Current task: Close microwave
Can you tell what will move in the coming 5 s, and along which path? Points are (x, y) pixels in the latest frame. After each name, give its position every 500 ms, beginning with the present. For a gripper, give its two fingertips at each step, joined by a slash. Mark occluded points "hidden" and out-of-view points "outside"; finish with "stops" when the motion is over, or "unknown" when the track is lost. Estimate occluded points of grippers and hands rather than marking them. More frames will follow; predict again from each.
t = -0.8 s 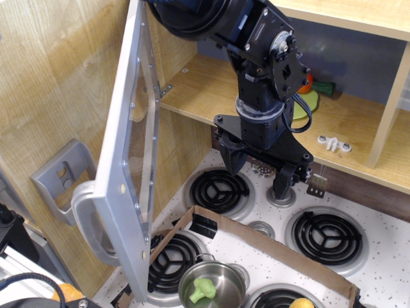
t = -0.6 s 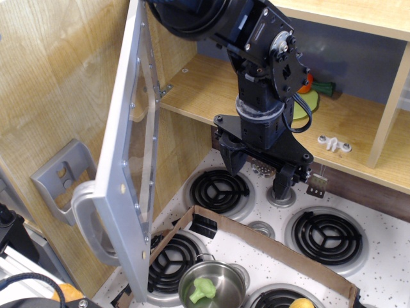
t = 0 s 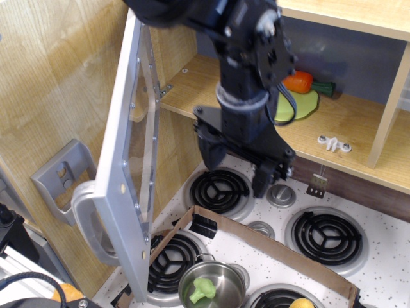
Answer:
gray microwave door: (131, 148) (131, 148) (131, 148) (131, 148) (131, 148) (131, 148) (146, 147) (181, 142) (214, 129) (243, 113) (260, 97)
black robot gripper: (212, 169)/(259, 197) (170, 125)/(217, 160) (116, 86)/(161, 129) (77, 84)/(117, 131) (47, 105)/(81, 154) (29, 125)/(59, 173) (67, 128)/(99, 173) (122, 125)/(158, 166) (176, 125)/(209, 164) (214, 108)/(245, 146) (234, 91)/(263, 127)

